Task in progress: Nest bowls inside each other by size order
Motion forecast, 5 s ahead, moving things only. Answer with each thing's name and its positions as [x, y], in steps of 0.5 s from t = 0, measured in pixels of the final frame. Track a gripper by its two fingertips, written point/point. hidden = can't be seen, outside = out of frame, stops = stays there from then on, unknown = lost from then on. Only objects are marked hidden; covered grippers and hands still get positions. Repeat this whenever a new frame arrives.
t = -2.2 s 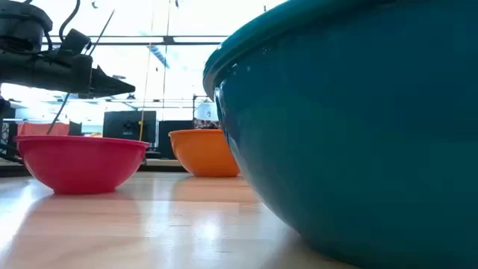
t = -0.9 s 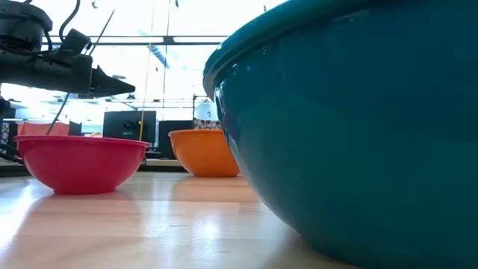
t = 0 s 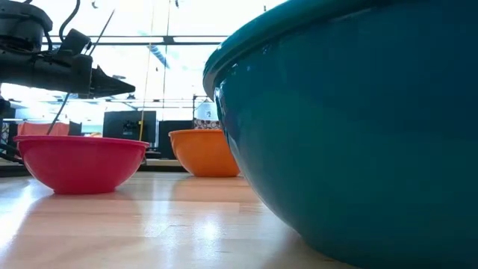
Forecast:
orange bowl: [214, 152] [214, 152] [214, 152] [214, 152] [214, 152] [214, 152] [214, 152] [233, 101] [256, 36] hidden hidden
robot's left gripper: [134, 89]/[134, 89] [134, 83]/[134, 83] [125, 34]/[125, 34] [116, 24]/[116, 23] [157, 49]/[158, 47] [161, 58]/[171, 47] [163, 51]/[172, 37] [163, 51]/[172, 36] [173, 19]/[179, 4] [199, 29]/[205, 14] [219, 24]/[225, 6]
robot's right gripper: [359, 100]/[361, 103] [359, 91]/[362, 95] [361, 74]/[361, 83] [362, 55]/[360, 64] [318, 53]/[320, 60] [262, 86]/[273, 100] [248, 135]/[260, 142] [251, 142]/[251, 143] [252, 82]/[252, 83] [331, 75]/[331, 77] [347, 104]/[344, 112]

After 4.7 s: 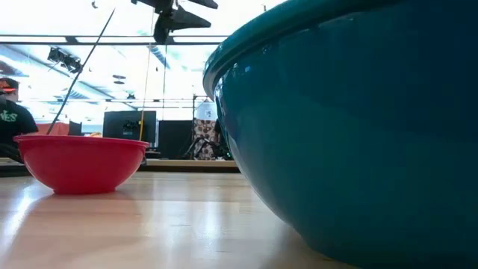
teal bowl: [366, 126] [366, 126] [366, 126] [366, 126] [366, 126] [366, 126] [366, 126] [366, 126] [366, 126] [352, 82] [326, 22]
robot's left gripper: [212, 23]/[218, 7] [219, 22]/[226, 4] [221, 13]/outside [220, 14]/outside [220, 16]/outside [218, 25]/[224, 5] [209, 7]/outside [219, 100]/[251, 55] [237, 163]/[279, 134] [251, 166]/[251, 166] [250, 44]/[250, 44]
robot's right gripper: [340, 110]/[340, 111] [348, 86]/[346, 97] [378, 123]/[391, 128] [362, 150]/[380, 161] [355, 149]/[355, 149] [318, 77]/[319, 78] [363, 97]/[363, 100] [361, 82]/[361, 99] [344, 52]/[347, 69] [352, 49]/[355, 66] [381, 90]/[382, 95]

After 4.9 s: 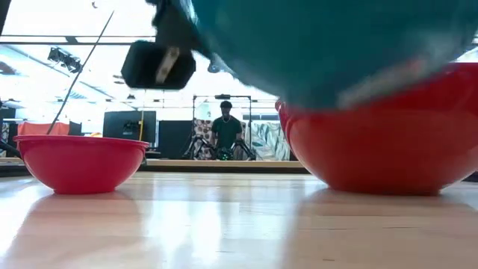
teal bowl: [332, 26] [300, 3] [343, 38] hidden hidden hidden hidden hidden hidden hidden hidden
small pink bowl: [82, 163] [82, 163] [82, 163] [82, 163] [82, 163] [82, 163] [82, 163] [82, 163] [131, 103] [220, 24] [344, 57]
robot's left gripper: [257, 78]/[257, 78] [267, 17]/[267, 17] [309, 49]/[310, 48] [332, 94]/[333, 93] [320, 83]/[340, 70] [188, 92]/[185, 86] [125, 122]/[122, 113] [100, 158]/[96, 153] [100, 157]/[100, 156] [210, 50]/[210, 50] [312, 67]/[313, 66]
robot's right gripper: [378, 76]/[379, 85] [389, 117]/[388, 118] [377, 69]/[382, 76] [399, 73]/[405, 79] [401, 68]/[408, 75] [398, 53]/[403, 65] [382, 49]/[388, 62] [376, 51]/[382, 64] [368, 48]/[374, 62] [374, 40]/[381, 53] [367, 42]/[375, 52]

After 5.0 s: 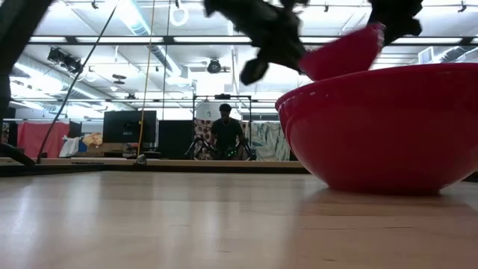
robot's left gripper: [312, 67]/[313, 66] [349, 97]/[359, 87] [339, 60]/[351, 46] [284, 9]/outside [207, 18]/[207, 5] [166, 36]/[167, 28] [158, 56]/[158, 49] [137, 57]/[136, 49] [132, 57]/[131, 50] [135, 71]/[134, 64] [132, 89]/[132, 82]
robot's right gripper: [367, 42]/[375, 52] [383, 33]/[390, 43] [384, 23]/[390, 37] [384, 2]/[382, 23] outside outside/[413, 6] [407, 5]/[401, 28] outside/[404, 21] [405, 10]/[399, 29] [381, 33]/[375, 53] [376, 52]/[373, 70]

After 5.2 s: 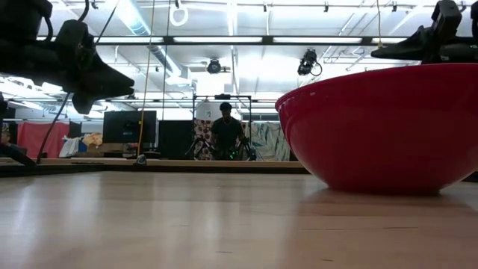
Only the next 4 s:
robot's right gripper: [375, 55]/[372, 72] [377, 45]/[373, 61] [376, 48]/[372, 64] stops

